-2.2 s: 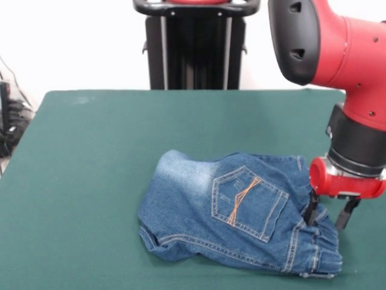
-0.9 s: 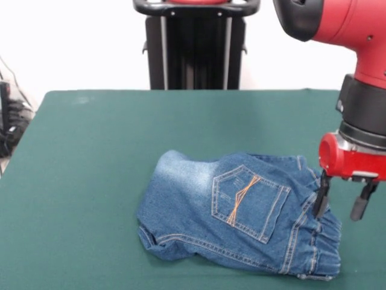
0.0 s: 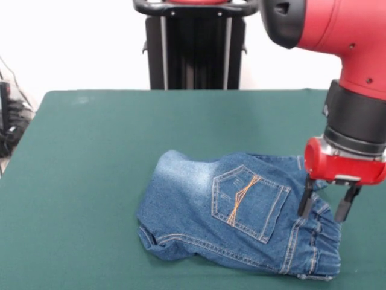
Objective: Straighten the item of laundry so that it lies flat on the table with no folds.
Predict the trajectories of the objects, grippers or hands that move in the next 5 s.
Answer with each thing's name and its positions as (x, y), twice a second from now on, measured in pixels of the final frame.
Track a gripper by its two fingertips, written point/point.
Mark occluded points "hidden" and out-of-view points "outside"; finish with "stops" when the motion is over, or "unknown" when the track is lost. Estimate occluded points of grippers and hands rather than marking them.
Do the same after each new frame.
blue denim jeans: (239, 211) (239, 211) (239, 211) (242, 211) (246, 211) (247, 211) (247, 211) (246, 210) (242, 208) (231, 204) (215, 204)
gripper: (342, 223)/(314, 220) (326, 235)/(298, 230) (322, 245)/(295, 241) (336, 245)/(308, 241) (351, 243)/(323, 239) (348, 248)/(320, 244) (329, 249)/(328, 249) (329, 249)/(329, 249) (322, 229)/(322, 229) (275, 203)/(275, 203) (206, 194)/(206, 194)

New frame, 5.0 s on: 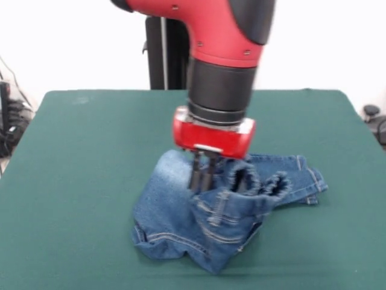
blue denim jeans: (215, 204) (204, 199) (189, 181) (175, 173) (174, 187) stops
gripper: (201, 193)/(201, 193) (159, 180)/(159, 180) (129, 136)/(129, 136) (71, 91)/(71, 91) (22, 90)/(22, 90) (35, 105)/(35, 105) (60, 113)/(60, 113) (83, 137)/(83, 137) (108, 162)/(108, 162) (115, 172)/(115, 172) (116, 172)/(108, 172)

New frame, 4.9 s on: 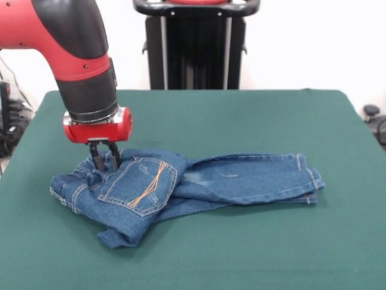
gripper: (115, 172)/(109, 172) (117, 172)/(107, 173) (117, 171)/(106, 172) (103, 154)/(85, 154) (99, 150)/(74, 150) (112, 158)/(89, 159) (126, 171)/(105, 172) (112, 175)/(109, 175) (110, 175)/(110, 175) (97, 159)/(97, 159) (49, 125)/(49, 125)

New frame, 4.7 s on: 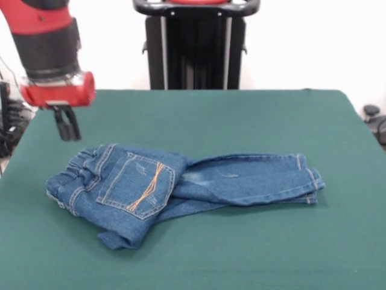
blue denim jeans: (173, 188) (173, 188) (173, 188) (173, 188) (173, 188) (174, 189) (175, 190) (175, 190) (174, 190) (170, 186) (153, 178)
gripper: (78, 144)/(78, 144) (38, 119)/(38, 119) (38, 120)/(30, 120) (51, 124)/(28, 124) (76, 146)/(53, 146) (97, 169)/(76, 170) (100, 179)/(79, 180) (94, 180)/(83, 181) (88, 180)/(88, 180) (81, 161)/(81, 161) (47, 125)/(47, 125)

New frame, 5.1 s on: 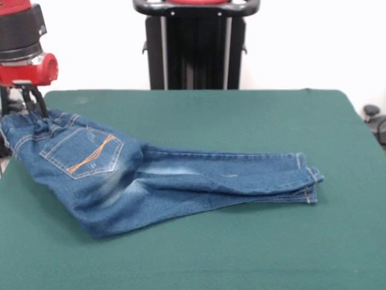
gripper: (42, 121)/(42, 121) (45, 115)/(45, 115) (49, 118)/(49, 118) (47, 135)/(47, 135) (47, 144)/(44, 144) (56, 144)/(35, 147) (56, 144)/(35, 147) (40, 131)/(16, 133) (23, 112)/outside (40, 105)/(9, 106) (85, 113)/(55, 115)

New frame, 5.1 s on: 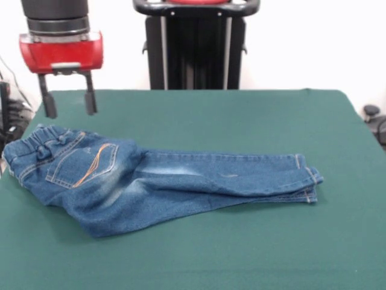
gripper: (91, 114)/(61, 117) (128, 124)/(99, 127) (166, 131)/(139, 132) (193, 142)/(166, 142) (213, 159)/(187, 159) (233, 174)/(209, 173) (244, 181)/(221, 180) (255, 189)/(233, 187) (255, 191)/(233, 188) (246, 191)/(246, 191) (246, 193)/(246, 193)

